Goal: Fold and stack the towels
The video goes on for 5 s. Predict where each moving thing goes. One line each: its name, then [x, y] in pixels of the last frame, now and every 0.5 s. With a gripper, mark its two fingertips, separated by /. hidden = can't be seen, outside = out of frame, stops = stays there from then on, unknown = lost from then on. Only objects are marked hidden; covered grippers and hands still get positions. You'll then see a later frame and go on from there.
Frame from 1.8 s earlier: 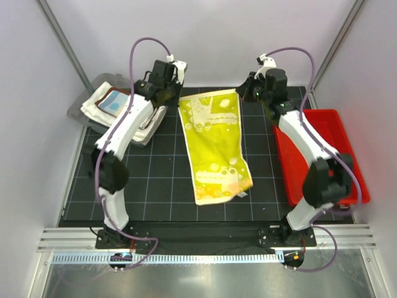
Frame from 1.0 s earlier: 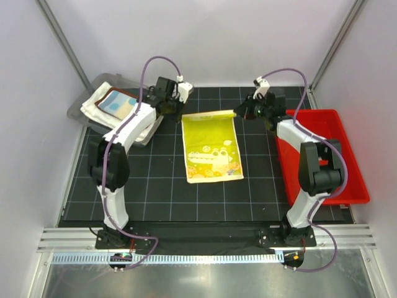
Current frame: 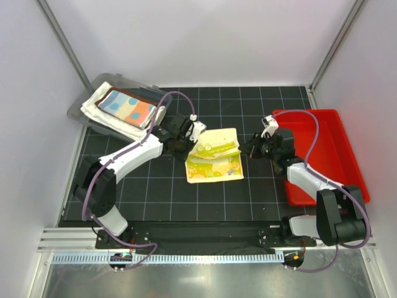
robot's left gripper: [186, 159]/[186, 159] [186, 175]/[186, 175] [186, 176]/[190, 179] [185, 175]/[192, 179] [191, 183]/[197, 186] [178, 150]/[186, 150] [189, 144]/[194, 145] [185, 142]/[191, 144] [184, 128]/[190, 133] [183, 136]/[188, 140] [185, 134]/[189, 138]
robot's right gripper: [240, 148]/[240, 148] [243, 159]/[243, 159] [244, 167]/[246, 168] [243, 163]/[247, 164] [241, 171]/[244, 173] [240, 170]/[245, 172] [229, 138]/[230, 138] [231, 138]/[234, 138] [233, 133]/[238, 132] [233, 137]/[234, 137] [235, 137]/[235, 137]

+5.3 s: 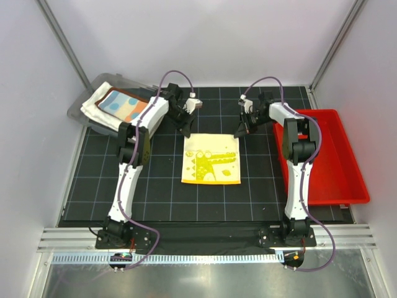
yellow crocodile towel: [211, 159] [212, 158] [210, 150] [209, 156] [208, 158] [207, 161] stops
robot's left gripper: [186, 134]/[190, 137] [188, 136]/[188, 136] [188, 123]/[188, 123] [183, 140]/[183, 140] [183, 140]/[183, 140] [181, 150]/[181, 150] [182, 159]/[182, 159] [176, 159]/[182, 164] [185, 161]/[191, 163] [178, 162]/[186, 163] [183, 153]/[191, 153]
robot's right gripper: [234, 137]/[235, 137] [235, 136]/[235, 136] [237, 130]/[237, 130] [233, 144]/[234, 143] [236, 148]/[237, 148] [235, 158]/[235, 158] [235, 167]/[236, 167] [235, 172]/[238, 172] [230, 166]/[233, 167] [229, 170]/[232, 171] [227, 169]/[229, 169]

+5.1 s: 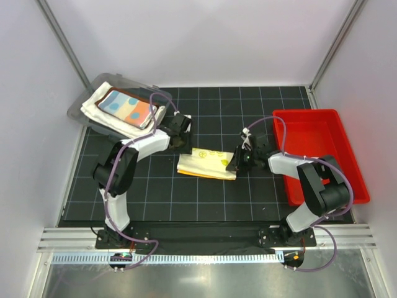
robot's left gripper: [183, 152]/[190, 153] [189, 154]/[197, 155] [184, 172]/[192, 172] [174, 160]/[185, 158] [179, 164]/[190, 161] [186, 163]/[188, 163] [184, 159]/[184, 159] [179, 159]/[181, 159] [173, 164]/[185, 163] [180, 164]/[186, 163] [183, 163]/[183, 163]
robot's right gripper: [227, 169]/[229, 169] [223, 167]/[225, 167] [227, 178]/[229, 178] [230, 175]/[232, 176] [230, 175]/[232, 175] [230, 173]/[233, 173] [231, 172]/[233, 172] stops

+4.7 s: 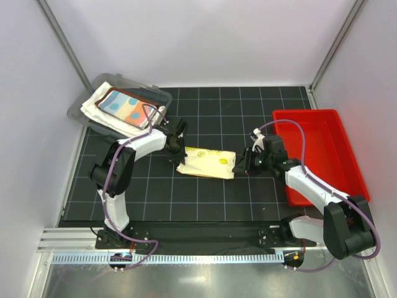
yellow crocodile towel: [207, 163] [205, 163] [191, 157] [162, 122] [149, 114] [139, 109] [132, 107] [129, 107] stops
robot's left gripper: [184, 164]/[184, 164] [181, 162]/[181, 162] [169, 147]/[169, 147] [143, 108]/[143, 108] [125, 99]/[125, 99] [116, 98]/[116, 98] [109, 96]/[109, 96] [118, 98]/[127, 97] [150, 113]/[153, 112] [154, 107]/[161, 104] [167, 125]/[186, 128]
robot's right gripper: [233, 170]/[235, 171] [233, 169]/[236, 169] [233, 168]/[236, 168] [232, 164]/[235, 164] [230, 157]/[233, 157] [230, 153]/[233, 154] [229, 154]/[233, 154] [229, 153]/[233, 154] [229, 152]/[233, 152] [228, 154]/[235, 154] [233, 143]/[249, 145]

